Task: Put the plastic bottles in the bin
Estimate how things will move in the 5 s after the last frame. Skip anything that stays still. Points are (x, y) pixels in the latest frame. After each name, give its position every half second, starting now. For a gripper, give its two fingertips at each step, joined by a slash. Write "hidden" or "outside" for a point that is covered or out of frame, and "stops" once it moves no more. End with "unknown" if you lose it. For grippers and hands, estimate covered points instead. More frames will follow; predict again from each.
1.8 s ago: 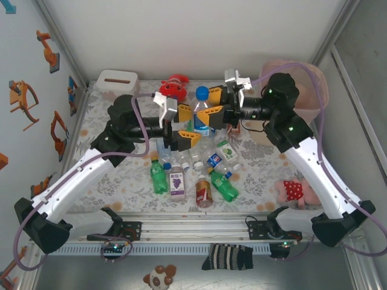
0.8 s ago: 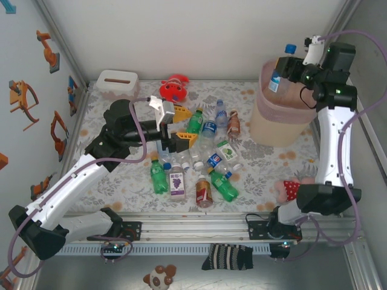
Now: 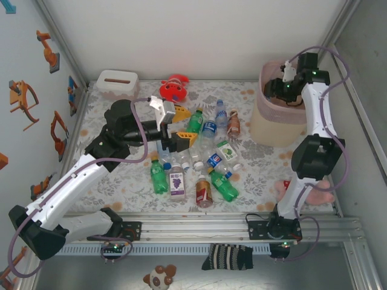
robot's left gripper: (191, 116)/(196, 137) (189, 116)/(195, 137) (189, 116)/(195, 137) (187, 116)/(194, 137) (182, 115)/(192, 133) (163, 127)/(180, 134) (146, 157)/(165, 157) (145, 166)/(163, 162) (148, 173)/(165, 170) (147, 180)/(162, 178) (149, 186)/(164, 185)
robot's right gripper: (265, 93)/(274, 96) (259, 103)/(268, 106) (258, 106)/(269, 109) (264, 96)/(278, 99) (274, 80)/(289, 83) (276, 77)/(291, 81) (273, 88)/(287, 91) (271, 89)/(284, 92) stops

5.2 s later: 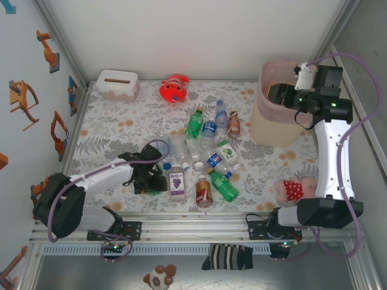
green bottle with yellow cap: (154, 177) (158, 165) (161, 152) (168, 138) (191, 120) (200, 117) (202, 117) (212, 111) (237, 98) (267, 91) (296, 83)
robot's left gripper: (148, 191)/(163, 190) (149, 191)/(161, 191) (151, 178)/(163, 178) (169, 149)/(178, 154) (198, 130)/(202, 140) (205, 132)/(207, 143) (205, 133)/(207, 144) (202, 126)/(207, 142) (187, 119)/(199, 133) (183, 114)/(197, 130) (184, 119)/(198, 133)
robot's right gripper: (270, 92)/(283, 95) (269, 91)/(282, 94) (267, 90)/(279, 93) (240, 90)/(250, 88) (216, 96)/(222, 85) (196, 105)/(200, 93) (195, 101)/(197, 96) (199, 97)/(203, 93) (235, 70)/(241, 68) (274, 60)/(281, 59) (297, 61)/(304, 62)

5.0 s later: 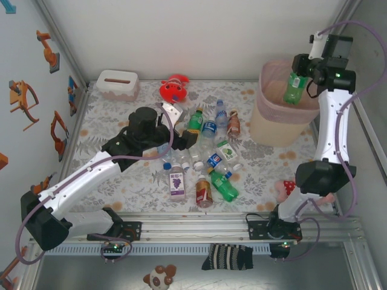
clear bottle with blue cap and pale blue label: (164, 150) (164, 150) (164, 150) (164, 150) (164, 150) (164, 150) (164, 150) (163, 150) (164, 147) (173, 129) (181, 112)
robot's left gripper: (184, 119)/(198, 133) (186, 123)/(199, 136) (187, 124)/(200, 136) (182, 123)/(197, 131) (165, 129)/(183, 130) (157, 143)/(174, 140) (157, 153)/(173, 152) (157, 153)/(170, 152) (157, 152)/(169, 151) (159, 135)/(171, 134) (175, 113)/(183, 117)
robot's right gripper: (297, 61)/(304, 62) (299, 86)/(306, 87) (289, 104)/(297, 105) (290, 96)/(303, 99) (292, 87)/(306, 90) (286, 85)/(299, 89) (283, 87)/(296, 90) (281, 89)/(294, 93) (277, 89)/(290, 92) (266, 88)/(278, 90) (239, 80)/(247, 77)

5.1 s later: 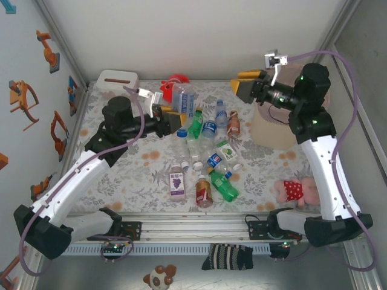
clear bottle with blue cap and pale blue label: (183, 108) (189, 106) (195, 108) (203, 100) (221, 89) (271, 67) (286, 73) (281, 88) (281, 92) (281, 96) (281, 100)
robot's left gripper: (179, 111)/(185, 117) (187, 110)/(187, 121) (194, 112)/(193, 123) (195, 110)/(193, 124) (183, 109)/(186, 126) (182, 111)/(186, 127) (181, 112)/(186, 127) (181, 112)/(187, 127) (181, 114)/(187, 128) (180, 115)/(188, 126) (175, 137)/(188, 140)
robot's right gripper: (231, 82)/(238, 77) (207, 95)/(207, 81) (188, 99)/(187, 88) (189, 98)/(188, 89) (215, 70)/(219, 66) (283, 40)/(290, 46) (304, 59)/(305, 72) (297, 79)/(296, 92) (301, 76)/(299, 98) (314, 64)/(311, 89) (306, 63)/(311, 85)

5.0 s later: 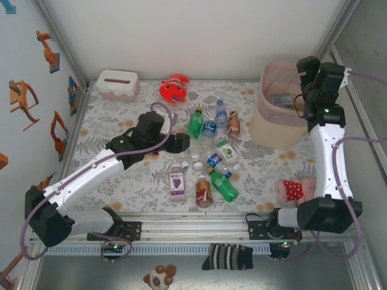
clear bottle with white cap and grape label: (177, 182) (177, 182) (177, 182) (176, 183) (176, 183) hidden (180, 141) (192, 131) (204, 121) stops
robot's left gripper: (175, 136)/(188, 139) (170, 164)/(190, 166) (166, 182)/(187, 184) (166, 193)/(185, 195) (168, 196)/(183, 198) (163, 190)/(177, 191) (169, 159)/(183, 162) (196, 135)/(205, 145) (208, 130)/(212, 146) (210, 129)/(212, 147) (211, 128)/(213, 146)
robot's right gripper: (306, 62)/(311, 85) (303, 70)/(310, 92) (300, 75)/(309, 96) (301, 75)/(309, 96) (301, 75)/(309, 96) (299, 75)/(307, 95) (276, 63)/(284, 74) (252, 65)/(258, 62) (230, 98)/(228, 78) (215, 122)/(212, 98) (208, 137)/(206, 115)

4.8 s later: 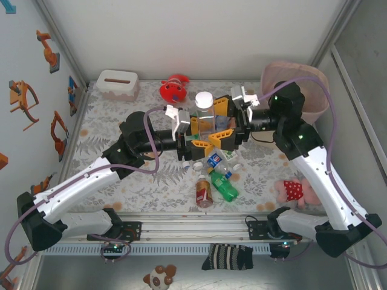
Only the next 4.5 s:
clear bottle with white cap and grape label: (206, 120) (207, 117) (208, 114) (236, 77) (279, 68) (281, 80) (276, 93) (278, 99) stops
robot's left gripper: (211, 128)/(213, 146) (211, 128)/(213, 146) (209, 123)/(213, 144) (197, 122)/(204, 143) (196, 122)/(204, 143) (196, 122)/(205, 141) (195, 122)/(205, 141) (194, 121)/(204, 139) (189, 121)/(203, 136) (180, 125)/(197, 130)
robot's right gripper: (209, 137)/(207, 112) (207, 135)/(206, 116) (207, 130)/(207, 114) (231, 86)/(240, 77) (275, 67)/(289, 69) (273, 87)/(286, 90) (264, 103)/(278, 107) (264, 102)/(281, 106) (274, 95)/(293, 99) (282, 89)/(303, 93)

